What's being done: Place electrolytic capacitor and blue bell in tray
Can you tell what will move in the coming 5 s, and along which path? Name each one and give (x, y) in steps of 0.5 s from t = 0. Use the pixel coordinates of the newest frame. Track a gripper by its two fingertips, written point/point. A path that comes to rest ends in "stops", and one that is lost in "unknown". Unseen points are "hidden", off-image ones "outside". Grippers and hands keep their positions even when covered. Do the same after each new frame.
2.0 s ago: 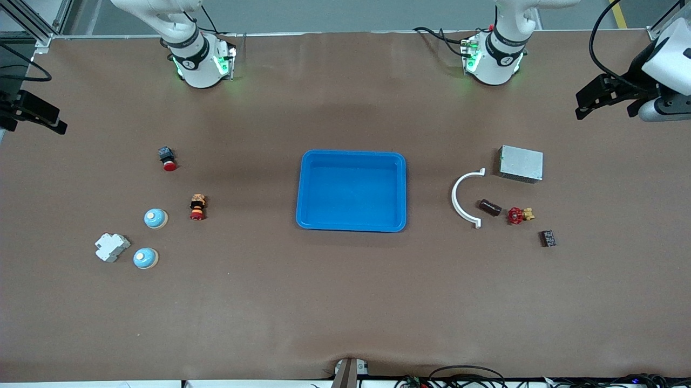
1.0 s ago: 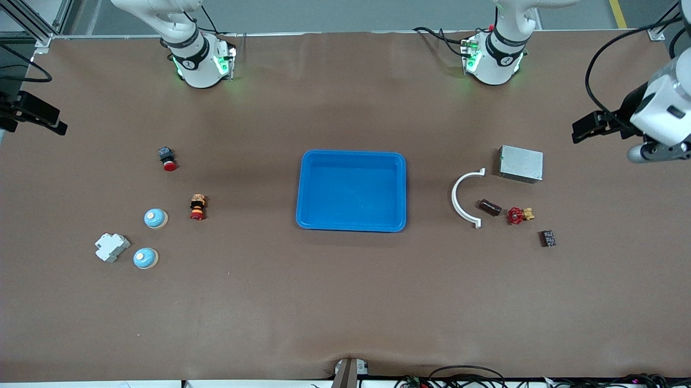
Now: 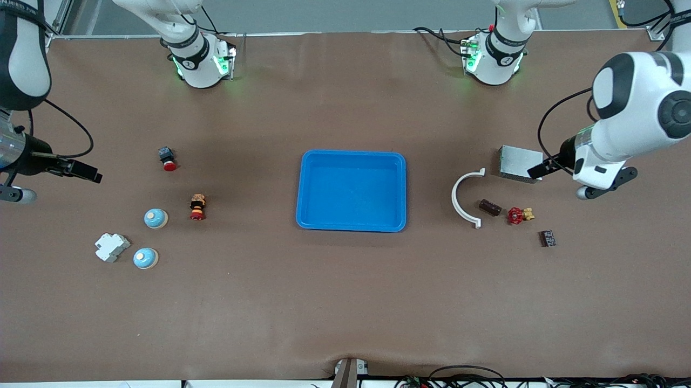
blue bell: (155, 219) (155, 219) (155, 219) (155, 219) (155, 219) (155, 219) (157, 212) (160, 201) (175, 187) (230, 164) (267, 164)
dark brown electrolytic capacitor: (490, 207) (490, 207) (490, 207) (490, 207) (490, 207) (490, 207) (477, 205) (456, 201) (430, 193) (388, 173) (384, 172)
robot's left gripper: (531, 174)/(560, 159) (517, 181)/(539, 165) (509, 189)/(526, 173) (493, 202)/(504, 184) (491, 209)/(500, 191) (484, 216)/(491, 200) (483, 215)/(487, 207) (468, 208)/(472, 198) (421, 198)/(424, 188) (383, 177)/(387, 167) (377, 173)/(381, 164)
robot's right gripper: (65, 173)/(99, 179) (93, 191)/(123, 197) (110, 212)/(138, 218) (123, 219)/(149, 224) (135, 216)/(160, 221) (140, 217)/(165, 222) (148, 217)/(164, 221) (146, 208)/(164, 211) (163, 184)/(183, 189) (221, 157)/(240, 165) (261, 156)/(278, 166)

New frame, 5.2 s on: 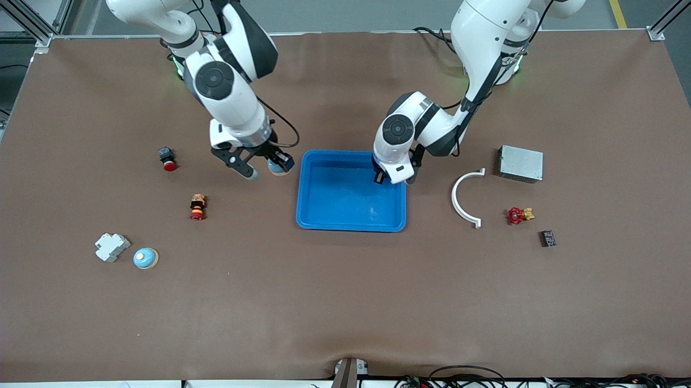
blue bell: (279, 164) (309, 172) (324, 175) (329, 177) stops
short black electrolytic capacitor: (548, 238) (548, 238) (548, 238) (548, 238) hidden (548, 238) (545, 238) (534, 239) (519, 237) (493, 233) (473, 231)
robot's left gripper: (379, 174)/(382, 165) (391, 193)/(395, 168) (446, 206)/(455, 176) (503, 212)/(529, 189) (527, 223)/(554, 203) (540, 236)/(565, 219) (538, 242)/(563, 229) (538, 242)/(550, 237) (531, 238)/(541, 233) (500, 232)/(509, 226) (463, 227)/(471, 219)
robot's right gripper: (270, 158)/(286, 168) (301, 165)/(316, 177) (317, 167)/(331, 179) (323, 170)/(336, 182) (325, 173)/(338, 185) (325, 172)/(338, 185) (324, 167)/(342, 185) (278, 171)/(304, 188) (177, 204)/(210, 216) (114, 229)/(147, 237) (107, 244)/(137, 250)

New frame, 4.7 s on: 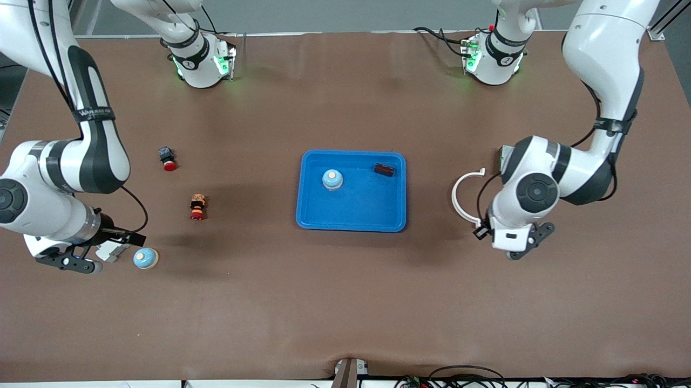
blue bell: (146, 258) (146, 258) (146, 258) (146, 258) (146, 258) (146, 258) (148, 255) (162, 246) (192, 230) (236, 214) (271, 206)
short black electrolytic capacitor: (482, 232) (466, 231) (450, 231) (452, 231) (458, 231) (465, 231) (469, 231) (459, 229) (433, 224) (397, 217) (389, 218)
robot's left gripper: (483, 230)/(492, 223) (446, 223)/(454, 215) (447, 226)/(454, 217) (458, 228)/(465, 220) (460, 226)/(468, 217) (469, 224)/(477, 216) (474, 225)/(481, 216) (470, 225)/(477, 216) (432, 218)/(438, 209) (389, 208)/(392, 199) (378, 206)/(382, 195)
robot's right gripper: (108, 236)/(140, 243) (107, 248)/(136, 254) (117, 256)/(145, 261) (123, 255)/(150, 260) (124, 256)/(151, 261) (125, 256)/(151, 261) (132, 257)/(150, 261) (144, 247)/(162, 252) (179, 231)/(197, 240) (233, 205)/(250, 216) (278, 186)/(294, 199)

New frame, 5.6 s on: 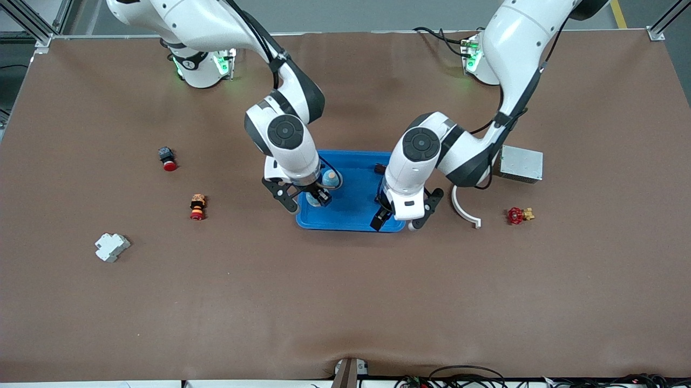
blue bell: (316, 196) (320, 199) (324, 202) stops
short black electrolytic capacitor: (379, 220) (380, 213) (381, 205) (382, 199) stops
robot's left gripper: (378, 226)/(395, 203) (420, 238)/(446, 218) (450, 239)/(483, 225) (492, 232)/(529, 218) (559, 195)/(602, 185) (590, 156)/(638, 148) (617, 116)/(664, 108) (601, 102)/(647, 96) (582, 100)/(628, 95) (578, 100)/(624, 96) (585, 102)/(631, 97)
robot's right gripper: (309, 189)/(322, 202) (312, 194)/(324, 207) (318, 197)/(331, 210) (320, 197)/(333, 210) (321, 198)/(333, 211) (322, 199)/(334, 211) (320, 198)/(335, 212) (319, 195)/(337, 214) (305, 203)/(325, 222) (227, 225)/(253, 241) (168, 240)/(198, 250)

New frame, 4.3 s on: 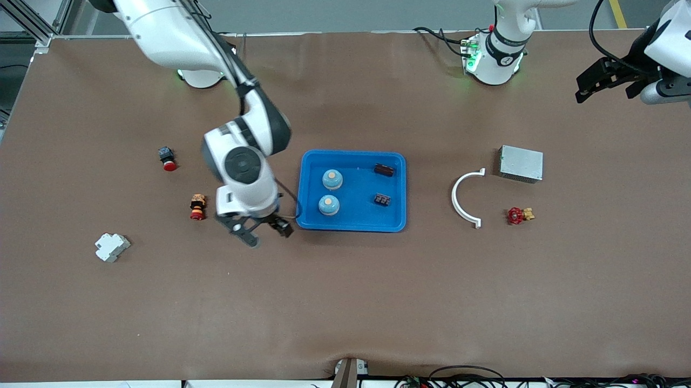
robot's right gripper: (257, 214)/(281, 233) (190, 236)/(219, 249) (136, 240)/(169, 246) (90, 217)/(127, 219) (47, 182)/(86, 181) (30, 164)/(72, 163) (24, 154)/(69, 151) (24, 146)/(72, 142) (16, 141)/(66, 137) (17, 131)/(66, 129) (22, 126)/(67, 125)

